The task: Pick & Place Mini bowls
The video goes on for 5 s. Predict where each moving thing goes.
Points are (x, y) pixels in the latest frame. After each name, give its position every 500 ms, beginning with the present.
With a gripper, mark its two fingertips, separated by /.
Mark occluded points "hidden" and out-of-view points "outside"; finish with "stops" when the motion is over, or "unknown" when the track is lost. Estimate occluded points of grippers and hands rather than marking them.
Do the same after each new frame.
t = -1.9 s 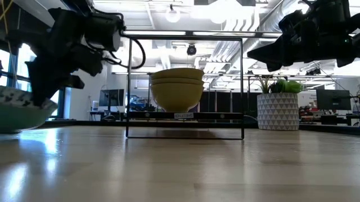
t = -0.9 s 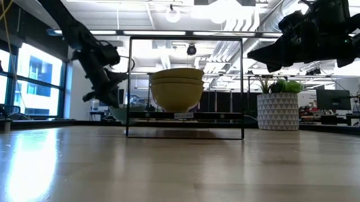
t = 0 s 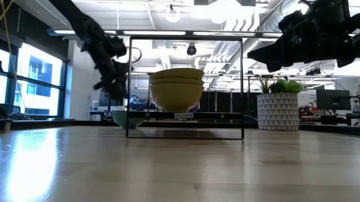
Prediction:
small green bowl: (128, 119) (128, 119) (128, 119) (128, 119) (128, 119) (128, 119) (126, 119) (129, 104) (146, 74) (161, 61) hidden
robot's left gripper: (121, 102)/(126, 100) (130, 85)/(131, 85) (125, 88)/(125, 88) (120, 101)/(120, 103) (121, 112)/(120, 116) (119, 115)/(119, 116) (118, 115)/(117, 118) (119, 117)/(118, 117) (147, 62)/(147, 62) (169, 66)/(169, 65) (179, 81)/(179, 81)

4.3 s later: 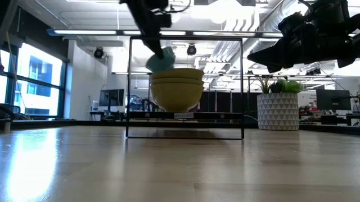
robot's left gripper: (161, 58)/(161, 58) (177, 75)/(177, 75) (180, 86)/(180, 86) (181, 86)/(181, 86) (182, 90)/(182, 90) (181, 91)/(182, 92) (178, 92)/(179, 93) (178, 89)/(178, 90) (184, 72)/(185, 72) (182, 64)/(182, 64) (161, 55)/(161, 55)

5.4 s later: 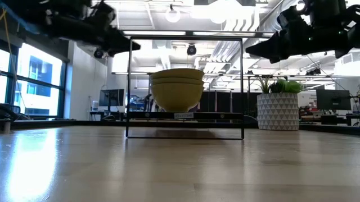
robot's left gripper: (143, 46)/(143, 46) (124, 49)/(124, 49) (107, 52)/(107, 52) (99, 61)/(99, 61) (99, 64)/(99, 64) stops
robot's right gripper: (246, 49)/(246, 49) (252, 60)/(252, 60) (264, 62)/(264, 62) (271, 56)/(271, 56) (275, 58)/(275, 58) (273, 67)/(273, 67) stops

